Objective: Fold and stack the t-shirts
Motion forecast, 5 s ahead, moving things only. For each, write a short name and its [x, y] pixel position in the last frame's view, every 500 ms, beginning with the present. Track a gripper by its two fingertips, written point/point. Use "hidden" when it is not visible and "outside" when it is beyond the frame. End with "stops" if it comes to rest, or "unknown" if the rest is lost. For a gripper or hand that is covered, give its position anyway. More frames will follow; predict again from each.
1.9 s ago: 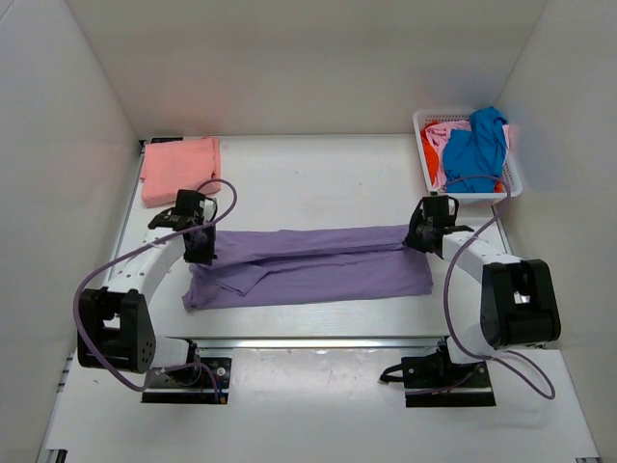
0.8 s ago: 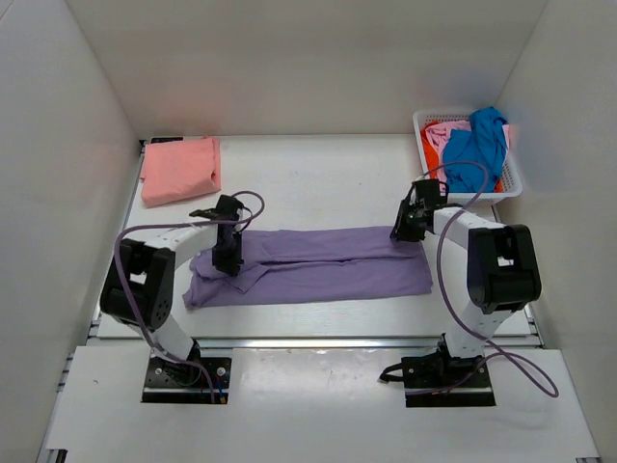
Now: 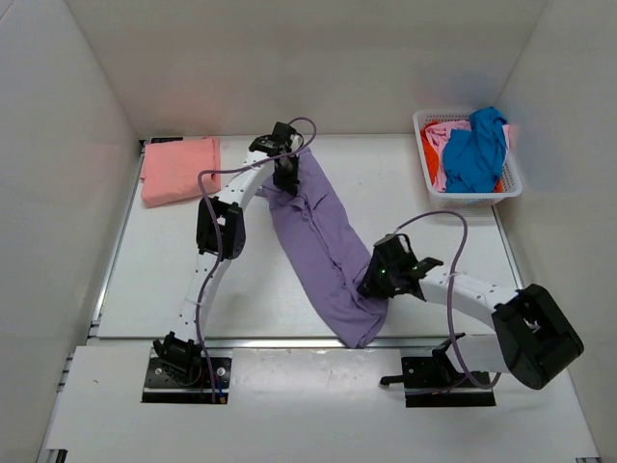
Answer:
purple t-shirt: [324, 247] [307, 246] [304, 242] [305, 243] [307, 240] [309, 232] [311, 229] [311, 229] [311, 229] [311, 231] [310, 246]
robot's left gripper: [296, 194]/[296, 194] [302, 180]/[302, 180] [304, 161]/[304, 161] [285, 161]/[285, 161] [287, 205]/[287, 205] [300, 181]/[300, 181] [293, 186]/[296, 186] [256, 280]/[265, 279] [260, 299]/[272, 296] [276, 308]/[276, 308] [271, 334]/[271, 334]
robot's right gripper: [359, 289]/[365, 292] [323, 298]/[329, 300] [314, 286]/[319, 288] [320, 278]/[330, 280] [336, 295]/[341, 295] [332, 309]/[337, 309] [342, 286]/[353, 285] [351, 298]/[365, 300] [340, 309]/[354, 312] [340, 319]/[342, 320] [351, 344]/[353, 344]

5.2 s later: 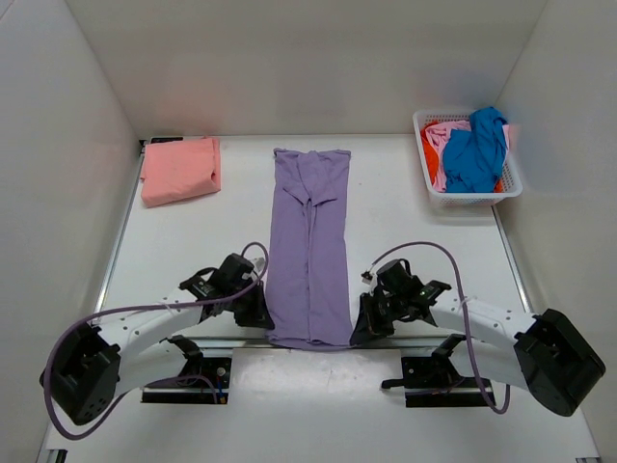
purple t-shirt: [309, 252] [306, 213] [306, 209] [306, 209] [306, 208] [307, 208] [308, 209] [308, 209] [308, 209] [308, 207] [309, 203]
robot's left gripper: [273, 325]/[273, 325] [271, 214]/[271, 214] [262, 217]/[272, 210] [265, 254]/[272, 250] [267, 259]/[269, 258] [268, 263]/[271, 262] [267, 272]/[273, 270] [267, 272]/[273, 271] [267, 272]/[273, 271] [267, 272]/[273, 271] [262, 272]/[270, 269]
robot's right gripper: [351, 341]/[353, 342] [338, 239]/[340, 239] [343, 220]/[358, 224] [328, 262]/[339, 266] [323, 244]/[325, 245] [337, 241]/[346, 243] [342, 253]/[354, 259] [341, 215]/[351, 223] [339, 216]/[340, 217] [337, 197]/[339, 198] [345, 200]/[356, 204]

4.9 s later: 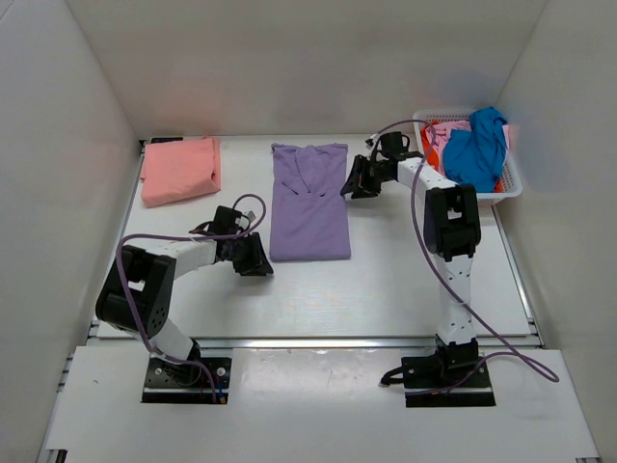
purple t-shirt: [309, 203] [309, 203] [309, 203] [311, 223] [313, 260] [312, 255] [312, 232] stops
robot's left gripper: [265, 273]/[272, 271] [262, 259]/[273, 254] [273, 258]/[281, 253] [277, 274]/[277, 274] [269, 322]/[269, 322] [269, 274]/[269, 274] [268, 198]/[283, 188] [269, 220]/[283, 213] [270, 227]/[283, 219] stops
robot's right gripper: [341, 193]/[351, 197] [348, 242]/[363, 248] [337, 249]/[348, 256] [345, 271]/[347, 273] [352, 329]/[354, 329] [352, 279]/[353, 280] [355, 200]/[370, 208] [361, 212]/[374, 220] [355, 215]/[361, 219] [354, 210]/[355, 211] [352, 192]/[354, 193]

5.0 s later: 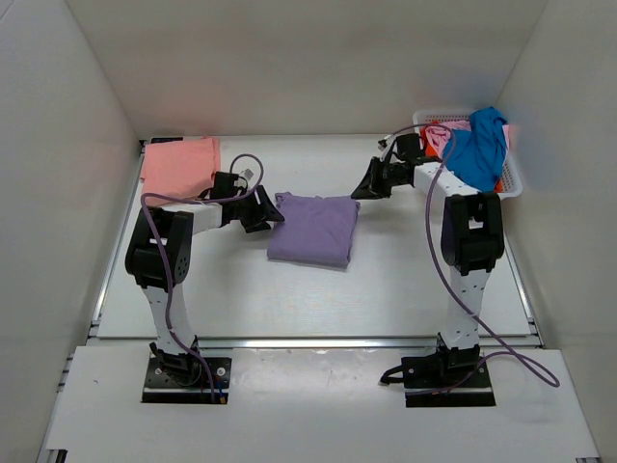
purple t-shirt: [313, 230] [321, 221] [321, 221] [322, 221] [285, 204] [246, 174] [211, 159] [180, 150] [176, 162] stops
robot's left gripper: [270, 227]/[283, 219] [272, 227]/[285, 219] [280, 224]/[296, 218] [292, 223]/[292, 223] [263, 195]/[263, 195] [229, 153]/[229, 153] [193, 129]/[193, 129] [154, 127]/[154, 127] [152, 158]/[165, 153] [173, 160]/[199, 152] [166, 136]/[180, 130]
robot's right gripper: [353, 196]/[354, 197] [351, 173]/[362, 177] [373, 196]/[385, 201] [377, 195]/[387, 200] [369, 224]/[378, 227] [368, 225]/[376, 228] [359, 232]/[367, 235] [350, 241]/[357, 244] [346, 246]/[354, 249] stops

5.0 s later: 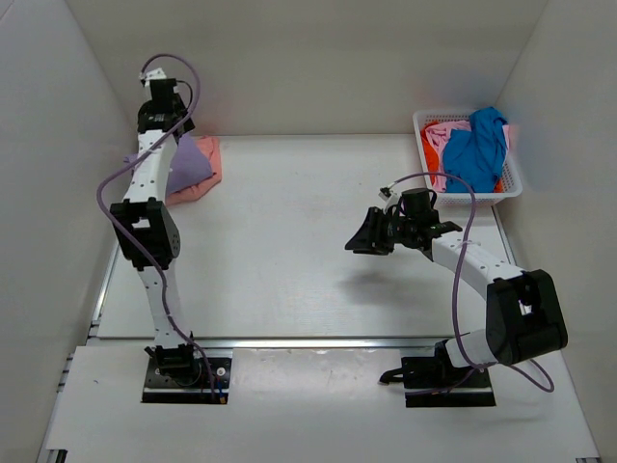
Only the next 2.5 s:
robot's left gripper: [170, 132]/[184, 126] [200, 166]/[216, 162] [205, 168]/[205, 168] [209, 186]/[210, 186] [214, 228]/[242, 222] [217, 253]/[245, 249]
robot's right gripper: [345, 246]/[353, 249] [350, 251]/[357, 254] [350, 251]/[357, 254] [350, 248]/[356, 251] [364, 258]/[371, 261] [369, 274]/[376, 276]

